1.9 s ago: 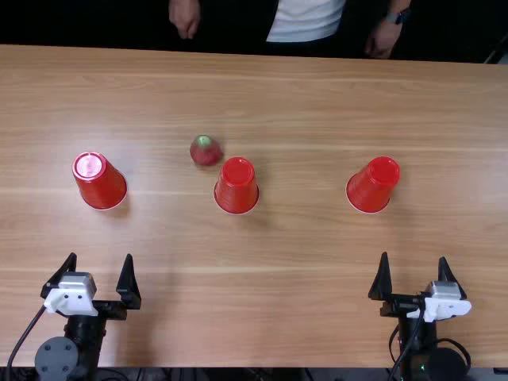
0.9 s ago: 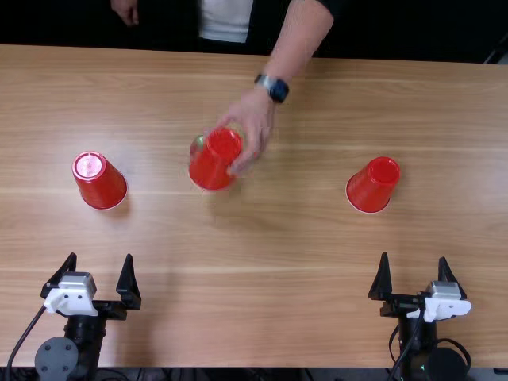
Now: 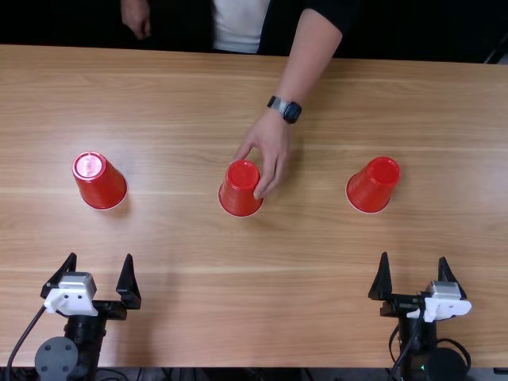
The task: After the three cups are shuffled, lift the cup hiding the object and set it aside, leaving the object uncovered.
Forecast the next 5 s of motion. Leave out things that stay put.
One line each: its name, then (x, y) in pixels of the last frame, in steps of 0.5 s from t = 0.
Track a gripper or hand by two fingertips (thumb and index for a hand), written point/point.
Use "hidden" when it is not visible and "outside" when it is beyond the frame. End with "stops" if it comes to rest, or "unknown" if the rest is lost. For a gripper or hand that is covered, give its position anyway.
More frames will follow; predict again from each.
red plastic cup: (100, 181) (100, 181) (153, 218) (211, 258) (282, 225) (355, 187) (360, 185) stops
red plastic cup: (241, 189) (241, 189) (241, 189) (241, 189) (241, 189) (241, 189) (241, 189) (223, 175) (165, 172) (112, 181) (115, 181)
red plastic cup: (372, 185) (372, 185) (315, 162) (254, 138) (192, 156) (130, 177) (126, 179) (132, 199) (188, 201) (251, 183) (251, 183)
hand on the left: (148, 35)/(141, 38) (141, 62)/(130, 70) (179, 144)/(171, 156) (220, 229)/(215, 246) (294, 183)/(292, 200) (370, 129)/(371, 145) (197, 94)/(190, 112) (130, 139)/(123, 156) (191, 171)/(187, 186) (241, 130)/(237, 143) (189, 56)/(183, 70)
hand on the right: (234, 162)/(256, 197) (286, 96)/(290, 119) (271, 102)/(275, 119) (251, 112)/(256, 124) (209, 122)/(194, 124) (166, 132)/(129, 122) (246, 98)/(235, 111) (241, 115)/(242, 135) (158, 147)/(165, 163) (140, 134)/(152, 148) (275, 73)/(284, 79)

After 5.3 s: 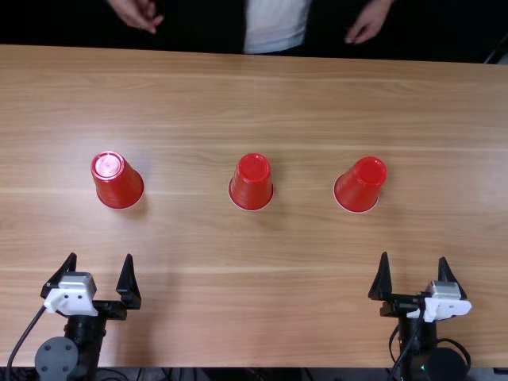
hand on the left: (162, 17)/(154, 32) (169, 20)/(161, 29) (176, 23)/(168, 27) (182, 26)/(174, 26) (181, 27)/(174, 26) (182, 33)/(175, 32) (184, 39)/(177, 38) (185, 45)/(179, 43) stops
hand on the right: (347, 40)/(355, 42) (347, 45)/(354, 47) (346, 49)/(353, 52) (347, 52)/(352, 56) (349, 52)/(354, 56) (350, 52)/(355, 55) (350, 51)/(355, 54) (351, 48)/(357, 52) (355, 44)/(359, 48) (351, 47)/(358, 50) (352, 46)/(359, 50)
robot's left gripper: (78, 253)/(131, 255) (78, 253)/(131, 255) (81, 252)/(134, 256) (64, 243)/(124, 250) (31, 219)/(100, 223) (29, 214)/(97, 218) (36, 201)/(101, 205) (47, 170)/(107, 174) (67, 168)/(121, 168) (83, 166)/(134, 166) (85, 173)/(134, 173)
robot's right gripper: (385, 252)/(441, 256) (385, 252)/(441, 256) (385, 252)/(441, 256) (408, 252)/(472, 257) (419, 230)/(487, 234) (394, 233)/(456, 232) (378, 225)/(436, 220) (376, 220)/(433, 217) (373, 222)/(429, 218) (370, 223)/(425, 219) (370, 222)/(425, 218)

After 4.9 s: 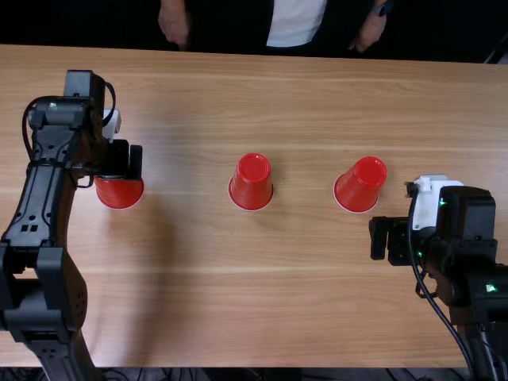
red plastic cup: (117, 180) (121, 181) (117, 170) (70, 160) (44, 201) (42, 217) (44, 225) stops
hand on the left: (184, 49)/(177, 44) (184, 46)/(178, 42) (184, 45)/(178, 42) (185, 45)/(178, 41) (186, 45)/(179, 41) (185, 49)/(178, 44) (191, 41)/(181, 41) (210, 39)/(199, 39) (208, 35)/(199, 35) (195, 35)/(187, 35) (189, 37)/(180, 38)
hand on the right: (351, 48)/(359, 51) (353, 42)/(361, 49) (355, 41)/(362, 49) (353, 44)/(361, 48) (352, 47)/(360, 48) (350, 45)/(357, 48) (348, 48)/(360, 54) (367, 42)/(387, 47) (375, 49)/(400, 51) (357, 52)/(377, 53) (357, 41)/(369, 41)
robot's left gripper: (84, 173)/(134, 173) (95, 174)/(131, 174) (97, 171)/(127, 171) (54, 152)/(88, 148) (18, 200)/(50, 189) (15, 218)/(49, 207) (8, 226)/(54, 210) outside/(43, 187) (53, 171)/(113, 167) (77, 181)/(134, 181) (76, 231)/(133, 230)
robot's right gripper: (370, 222)/(425, 218) (370, 222)/(425, 218) (370, 222)/(425, 218) (370, 222)/(425, 218) (370, 222)/(425, 218) (370, 222)/(425, 218) (370, 223)/(425, 219) (370, 223)/(425, 219) (370, 223)/(425, 219) (370, 223)/(425, 219) (377, 244)/(435, 239)

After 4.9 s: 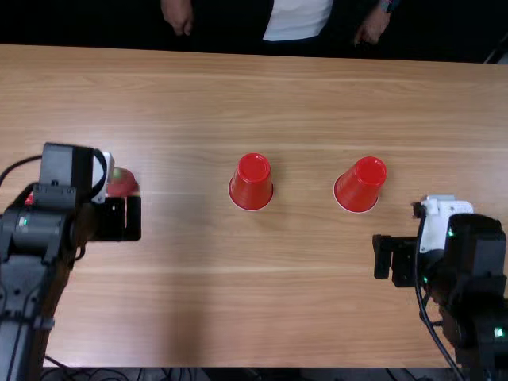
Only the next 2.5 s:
hand on the left: (188, 34)/(179, 34) (191, 46)/(181, 48) (188, 48)/(178, 47) (184, 50)/(175, 45) (184, 51)/(175, 46) (187, 51)/(178, 48)
hand on the right: (356, 42)/(369, 42) (359, 37)/(368, 38) (356, 44)/(363, 45) (351, 51)/(358, 53) (350, 51)/(356, 54) (351, 44)/(357, 48)
robot's left gripper: (79, 212)/(135, 212) (66, 257)/(122, 253) (57, 281)/(111, 272) (54, 263)/(109, 257) (61, 255)/(116, 254) (71, 254)/(124, 257)
robot's right gripper: (373, 236)/(430, 231) (378, 271)/(435, 269) (379, 292)/(435, 294) (383, 277)/(440, 277) (387, 253)/(445, 251) (375, 252)/(429, 251)

